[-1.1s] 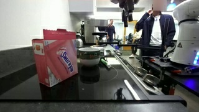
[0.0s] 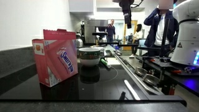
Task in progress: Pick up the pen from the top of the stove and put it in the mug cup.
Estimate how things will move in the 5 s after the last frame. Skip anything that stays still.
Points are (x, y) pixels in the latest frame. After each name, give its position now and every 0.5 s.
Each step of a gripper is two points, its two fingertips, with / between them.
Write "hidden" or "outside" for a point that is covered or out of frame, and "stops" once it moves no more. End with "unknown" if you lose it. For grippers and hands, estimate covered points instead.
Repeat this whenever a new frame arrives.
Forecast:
gripper: (129, 28)/(127, 24) (127, 40)/(117, 38) (119, 53)/(105, 52) (114, 59)/(101, 59) (108, 60)/(100, 60) (112, 57)/(99, 57) (118, 58)/(104, 58) (117, 59)/(104, 59) (115, 62)/(103, 63) (110, 66)/(105, 67) (110, 67)/(107, 68)

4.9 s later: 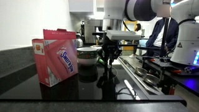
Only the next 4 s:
green and white marker pen: (105, 63) (103, 61) (96, 46) (94, 40) (92, 35) (89, 35) (88, 41) (89, 46) (85, 52)
gripper: (109, 67)/(106, 67) (109, 63)/(106, 62) (104, 45)/(100, 43) (109, 29)/(106, 26) (102, 26)/(98, 24) (92, 27)/(89, 26) (90, 36)/(87, 35) (90, 42)/(87, 41) (94, 45)/(85, 42)

